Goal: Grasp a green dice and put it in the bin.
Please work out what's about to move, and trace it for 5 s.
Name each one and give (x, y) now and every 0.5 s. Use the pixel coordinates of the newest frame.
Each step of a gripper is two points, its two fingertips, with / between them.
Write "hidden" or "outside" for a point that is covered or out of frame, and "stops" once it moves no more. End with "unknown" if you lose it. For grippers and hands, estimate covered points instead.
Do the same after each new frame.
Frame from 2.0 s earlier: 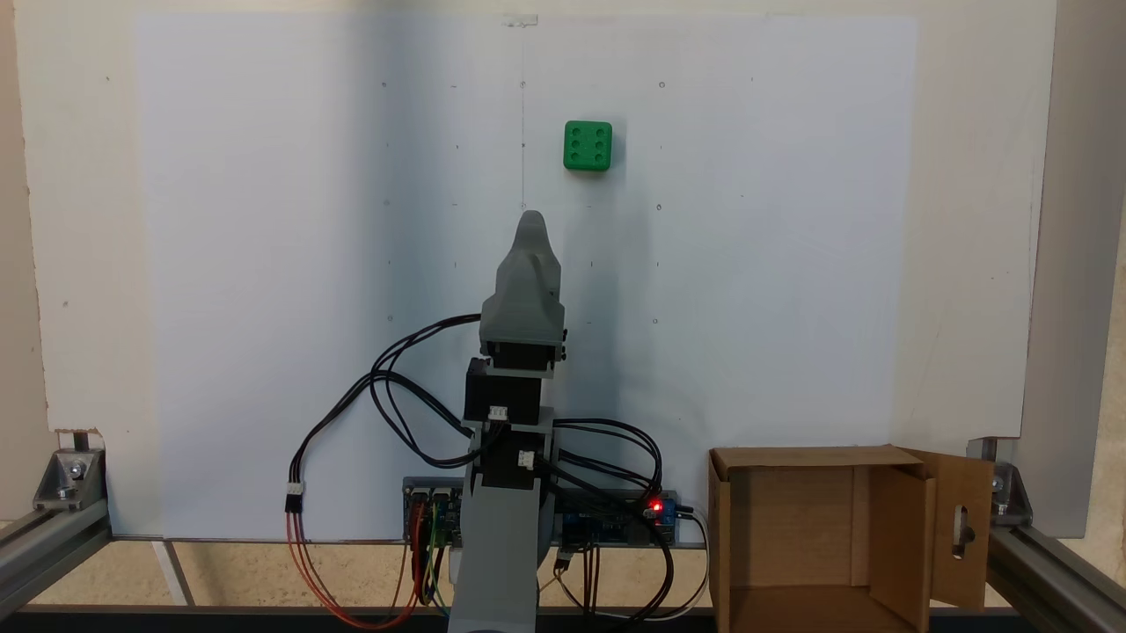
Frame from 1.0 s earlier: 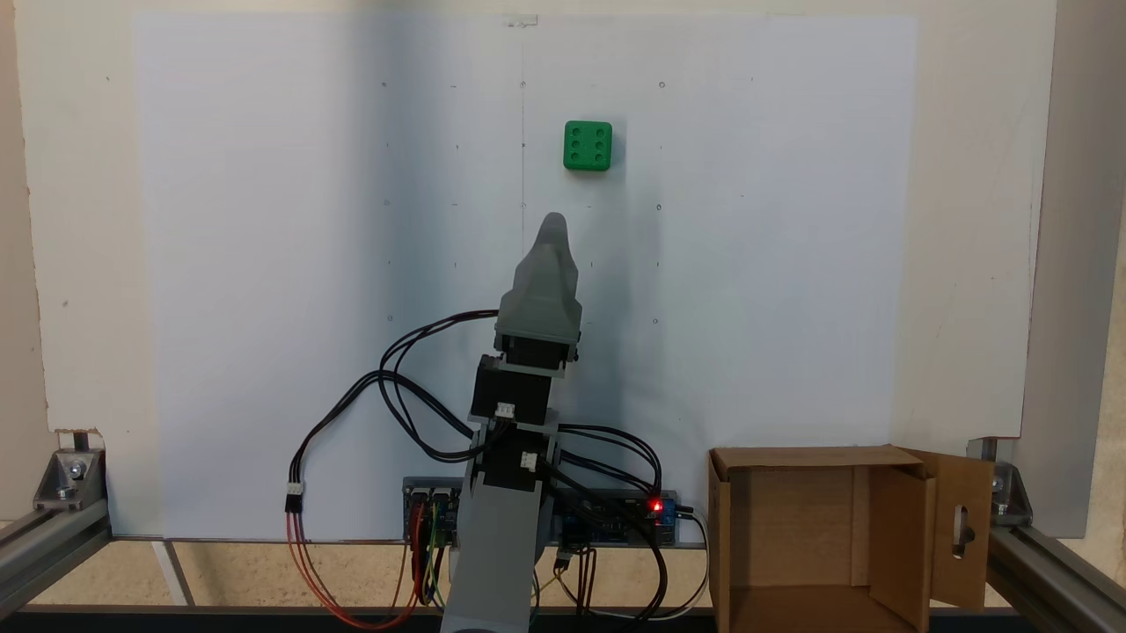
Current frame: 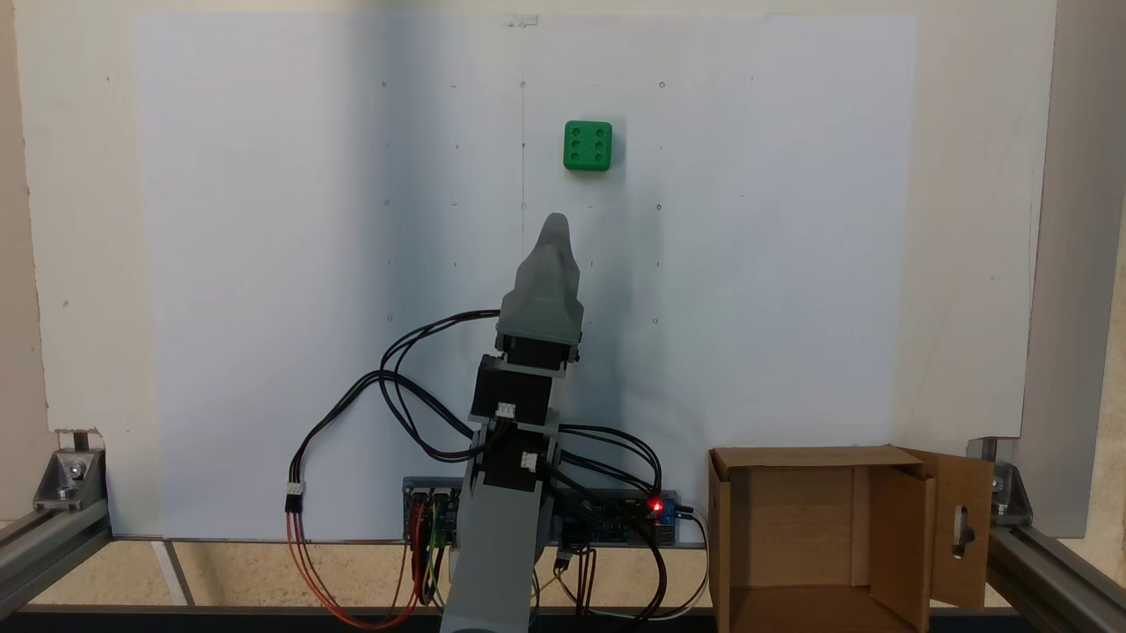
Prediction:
gripper: (530, 320)/(542, 266) (531, 319)/(543, 265) (549, 175)/(551, 182) (541, 147)/(540, 197) (549, 113)/(543, 189) (593, 19)/(579, 107) (586, 8)/(584, 95) (598, 8)/(594, 95) (615, 2)/(608, 85) (617, 1)/(610, 82) (612, 20)/(606, 97)

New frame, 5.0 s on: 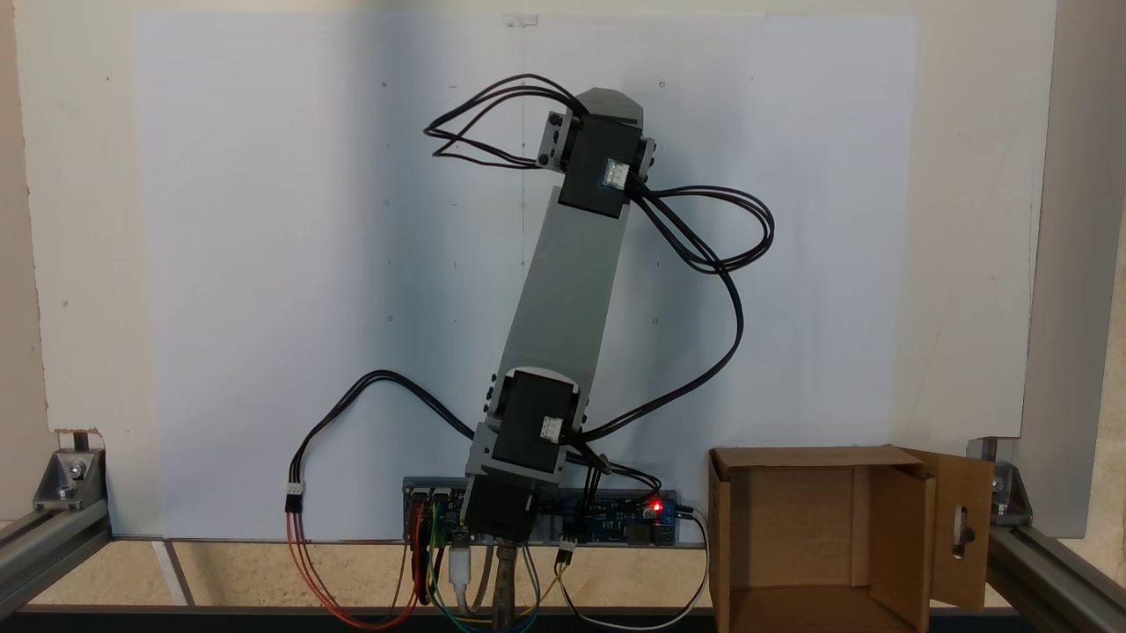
green dice: hidden hidden hidden hidden hidden hidden hidden (739, 353) (801, 498) (835, 515) (841, 512)
gripper: (612, 20)/(606, 97) (611, 19)/(605, 94) (608, 21)/(602, 94) (604, 24)/(600, 91) (597, 30)/(595, 87) (606, 47)/(603, 84) (635, 101)/(628, 141) (960, 383)/(919, 395) (953, 564)/(915, 565) (980, 571)/(922, 575) (1014, 248)/(928, 267)

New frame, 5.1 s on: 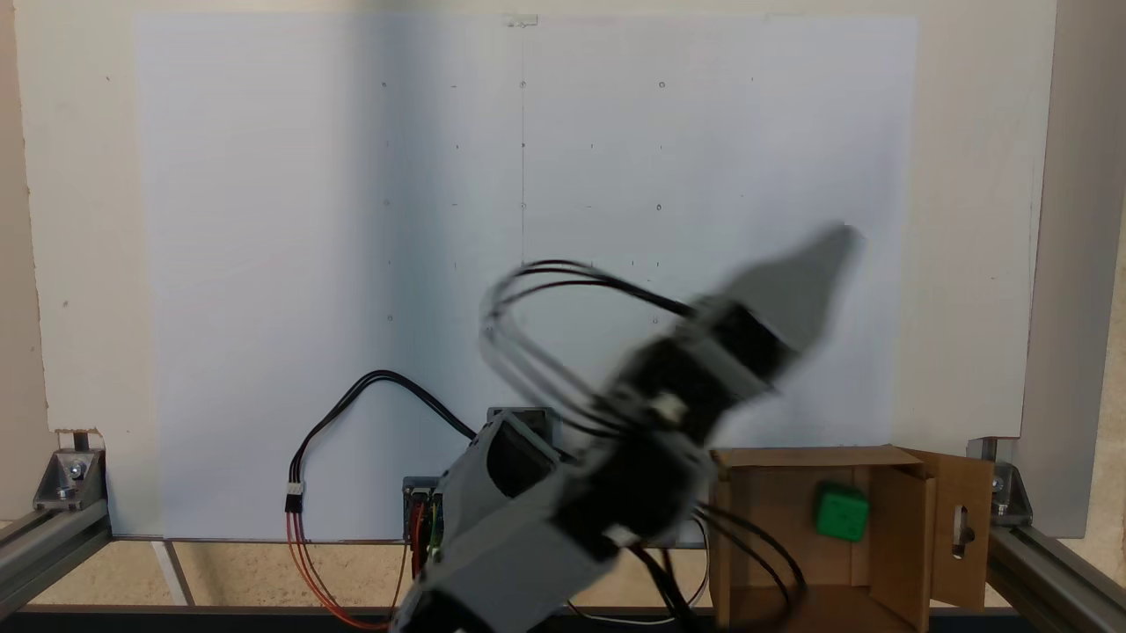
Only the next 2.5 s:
gripper: (896, 163)/(831, 199) (491, 106)/(504, 142) (498, 168)/(509, 185) (498, 239)/(510, 217) (501, 342)/(515, 278) (501, 342)/(515, 278)

